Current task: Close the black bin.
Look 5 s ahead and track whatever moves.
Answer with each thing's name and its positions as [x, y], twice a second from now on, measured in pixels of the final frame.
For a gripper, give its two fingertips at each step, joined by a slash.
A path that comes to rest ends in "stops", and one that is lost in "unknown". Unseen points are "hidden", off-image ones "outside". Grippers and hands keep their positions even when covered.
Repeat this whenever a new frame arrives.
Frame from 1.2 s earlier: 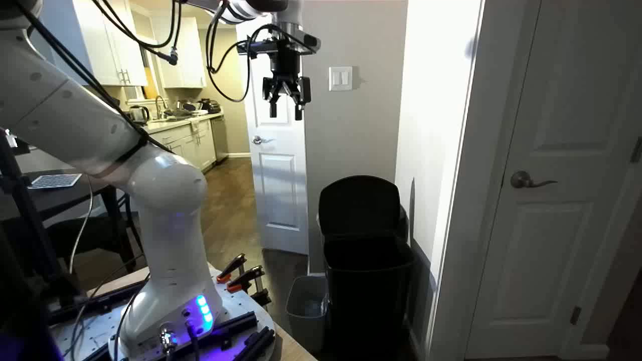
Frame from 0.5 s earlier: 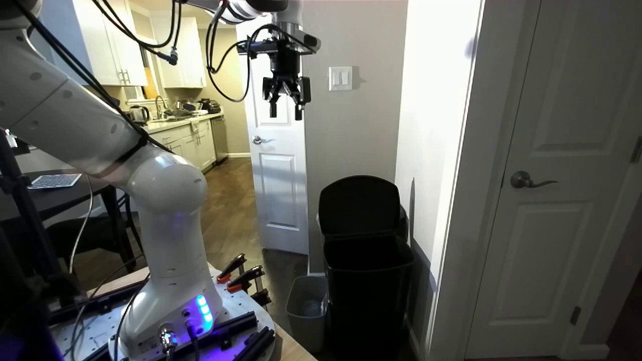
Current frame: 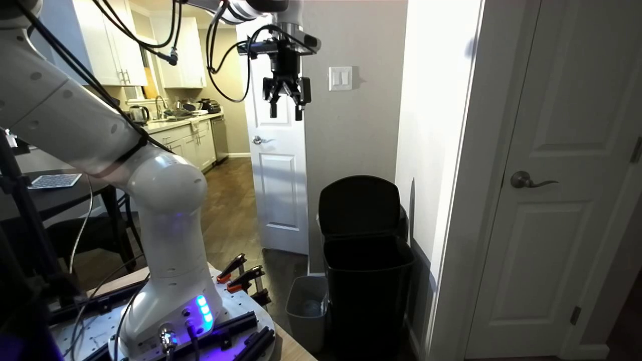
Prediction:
robot gripper: [274, 117]/[299, 120] [285, 128]/[309, 132] [296, 138]/[318, 144] [303, 144]/[324, 150] [307, 148]/[328, 153] [312, 151]/[333, 156] [318, 155]/[338, 161] [326, 162]/[345, 169] [331, 163]/[349, 170] [336, 163]/[352, 172] [340, 165]/[356, 174]

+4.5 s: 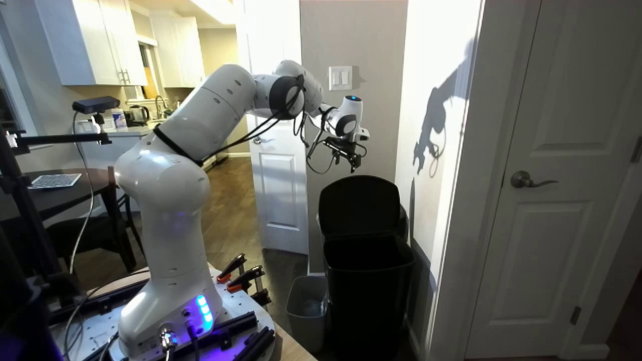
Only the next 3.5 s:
black bin lid: [359, 206] [359, 206] [359, 206] [359, 206] [360, 207] [360, 207] [363, 217] [366, 232]
robot gripper: [336, 163]/[352, 172] [341, 165]/[356, 174] [344, 169]/[359, 178] [347, 175]/[362, 183] [353, 178]/[367, 187] [362, 182]/[376, 187] [364, 186]/[377, 187] [363, 191]/[375, 187]

